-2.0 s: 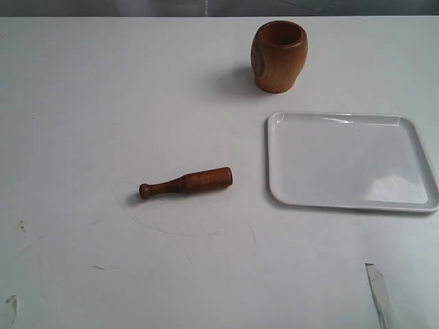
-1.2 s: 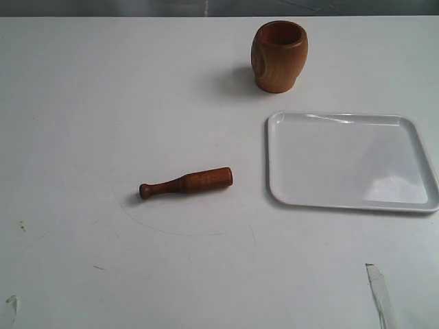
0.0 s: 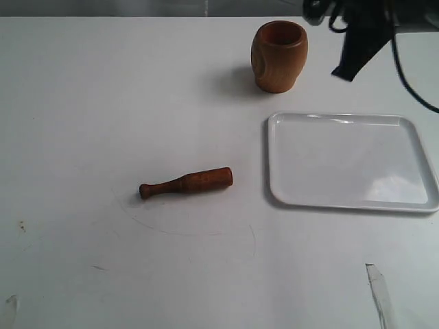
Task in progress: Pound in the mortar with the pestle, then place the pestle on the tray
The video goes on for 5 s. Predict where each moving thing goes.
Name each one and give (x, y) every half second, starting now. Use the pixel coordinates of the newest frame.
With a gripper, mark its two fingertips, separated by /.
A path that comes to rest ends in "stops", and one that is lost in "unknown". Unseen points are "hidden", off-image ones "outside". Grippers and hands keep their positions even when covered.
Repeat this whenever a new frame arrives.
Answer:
wooden pestle: (187, 183) (187, 183) (187, 183) (187, 183) (187, 180) (180, 93) (246, 20) (283, 22) (278, 24) (280, 13) hidden
robot's right gripper: (341, 21)/(341, 21) (187, 187)/(187, 187) (163, 211)/(158, 174) (158, 191)/(158, 157) (167, 190)/(166, 176) (116, 118)/(122, 103) outside outside outside outside outside

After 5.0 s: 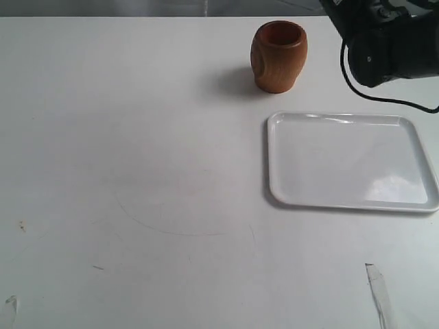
wooden pestle: hidden (280, 32) hidden (278, 34) hidden (279, 30) hidden (377, 117) (371, 140) (361, 174) (358, 190)
robot's right gripper: outside (276, 7)/(289, 3) outside (271, 8)/(284, 3) outside (269, 6)/(282, 1) outside (348, 89)/(357, 77) (340, 168)/(342, 156) (335, 172)/(349, 136) outside

